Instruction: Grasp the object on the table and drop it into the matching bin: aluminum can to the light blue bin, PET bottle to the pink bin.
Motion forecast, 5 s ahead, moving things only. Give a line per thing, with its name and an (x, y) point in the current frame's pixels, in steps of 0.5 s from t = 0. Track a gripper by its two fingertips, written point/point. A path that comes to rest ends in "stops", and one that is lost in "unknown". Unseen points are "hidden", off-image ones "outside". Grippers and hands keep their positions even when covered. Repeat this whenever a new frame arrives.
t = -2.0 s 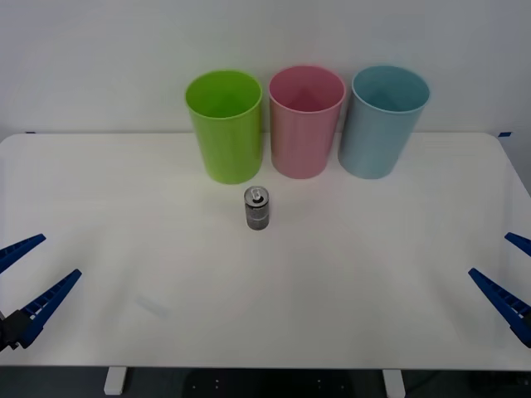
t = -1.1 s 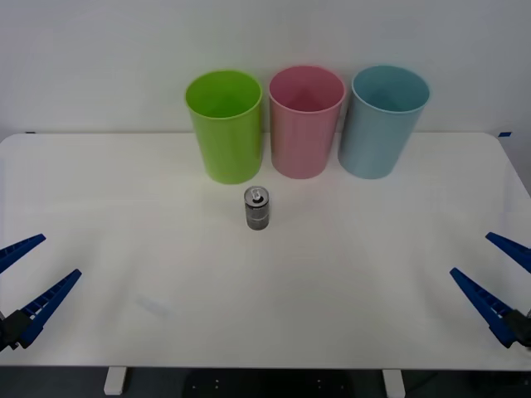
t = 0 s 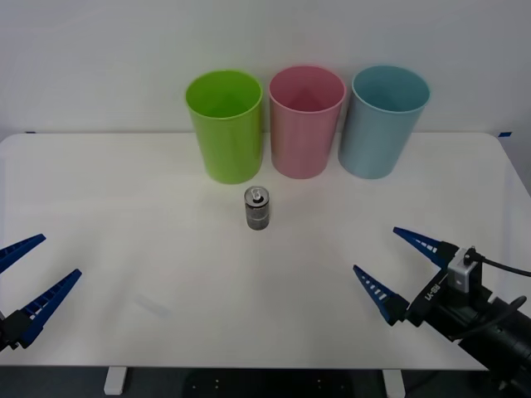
aluminum can: (257, 208) (257, 208) (257, 208) (257, 208) (257, 208) (257, 208) (257, 208) (258, 207) (261, 205) (278, 192) (312, 175)
robot's right gripper: (359, 266)/(396, 231) (314, 255)/(353, 226) (284, 247)/(326, 222) (261, 234)/(301, 210) (249, 227)/(287, 204) (237, 218)/(274, 196) (237, 215)/(270, 195) (252, 206)/(257, 203) (256, 202)/(257, 201) (269, 187)/(271, 186) (301, 169)/(303, 168)

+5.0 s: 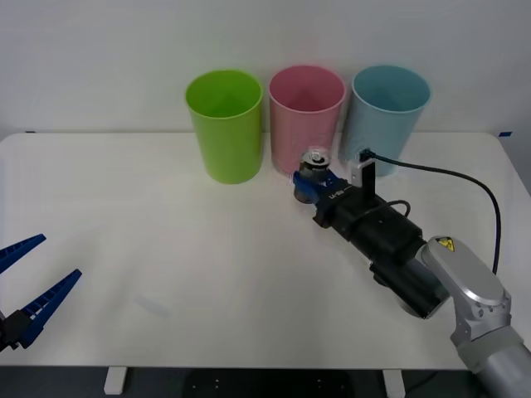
aluminum can: (312, 175) (344, 145) (379, 109) (407, 71) (414, 48) (408, 47) hidden hidden hidden hidden hidden
robot's right gripper: (301, 169)/(303, 168) (333, 141)/(335, 140) (367, 100)/(369, 99) (396, 60)/(399, 59) (401, 40)/(404, 40) (395, 42)/(397, 42) (381, 46)/(410, 40) (372, 48)/(416, 37) (365, 63)/(409, 48) (362, 118)/(405, 97) (368, 182)/(408, 148)

